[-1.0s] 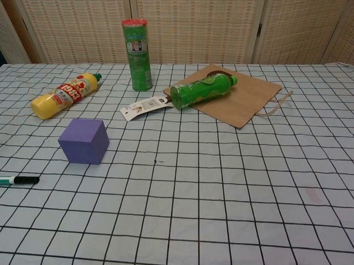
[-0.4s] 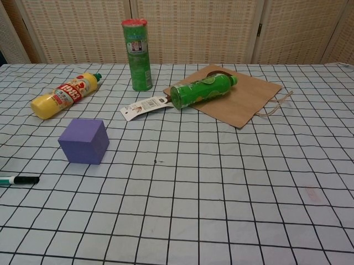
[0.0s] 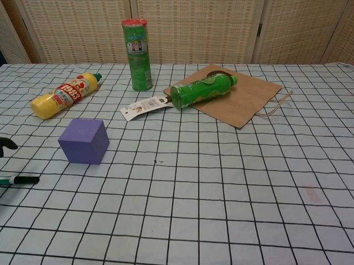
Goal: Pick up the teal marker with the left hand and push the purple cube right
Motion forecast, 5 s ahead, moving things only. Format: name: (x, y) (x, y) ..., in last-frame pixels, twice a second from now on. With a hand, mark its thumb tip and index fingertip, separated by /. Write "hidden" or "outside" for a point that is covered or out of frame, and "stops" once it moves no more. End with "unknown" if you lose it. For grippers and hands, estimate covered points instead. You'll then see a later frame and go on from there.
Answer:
teal marker with black cap: (9, 181) (9, 181) (7, 180) (7, 162) (21, 139) (46, 134) (68, 138) (96, 146) (131, 150) (165, 153) (191, 157)
purple cube: (85, 141) (85, 141) (85, 141) (85, 141) (85, 141) (95, 143) (114, 147) (142, 156) (176, 158) (211, 162) (238, 168)
left robot hand: (0, 174)/(18, 147) (0, 180)/(12, 167) (0, 182)/(6, 173) (0, 166)/(4, 158) (17, 144)/(22, 134) (45, 138)/(51, 130) (68, 142)/(75, 134) (92, 149)/(99, 141) (125, 152)/(132, 144) (157, 156)/(165, 146) (182, 160)/(191, 150)

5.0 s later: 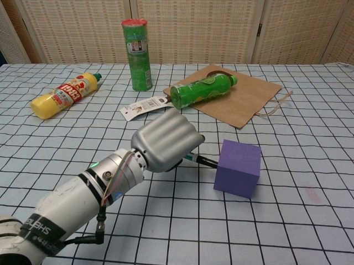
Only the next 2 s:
teal marker with black cap: (191, 157) (162, 136) (70, 138) (42, 146) (35, 153)
left robot hand: (182, 160)/(191, 150) (154, 140)/(160, 131) (65, 142)/(71, 134) (38, 150)/(53, 131) (32, 157)/(59, 121)

